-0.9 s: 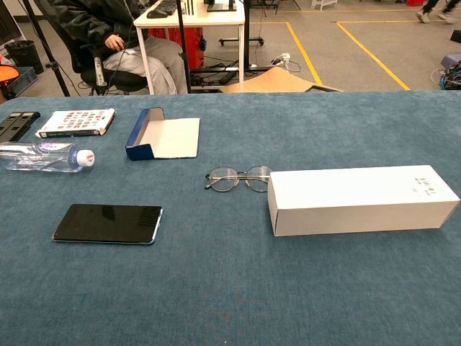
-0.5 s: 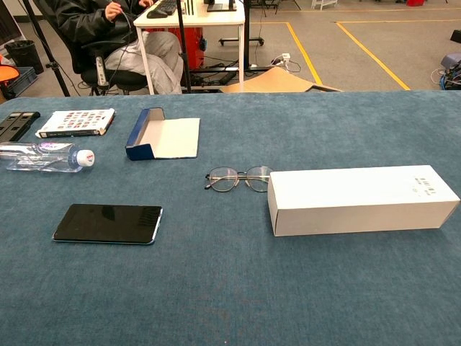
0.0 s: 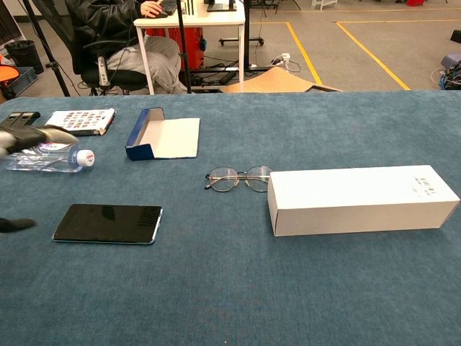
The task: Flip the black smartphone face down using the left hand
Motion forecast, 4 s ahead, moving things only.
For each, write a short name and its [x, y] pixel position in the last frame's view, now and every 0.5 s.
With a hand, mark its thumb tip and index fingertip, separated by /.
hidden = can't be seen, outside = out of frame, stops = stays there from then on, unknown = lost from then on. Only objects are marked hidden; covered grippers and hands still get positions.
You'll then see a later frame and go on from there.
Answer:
smartphone with black screen and teal back: [108, 223] [108, 223] [108, 223] [108, 223] [102, 227] [79, 250] [78, 231] [92, 221] [92, 221]
left robot hand: [35, 223]/[78, 141] [110, 250]/[145, 182] [113, 249]/[143, 184] [115, 248]/[140, 187] [103, 249]/[127, 208] [71, 275]/[103, 230] [66, 218]/[110, 220] [91, 187]/[126, 174] [37, 159]/[64, 78]

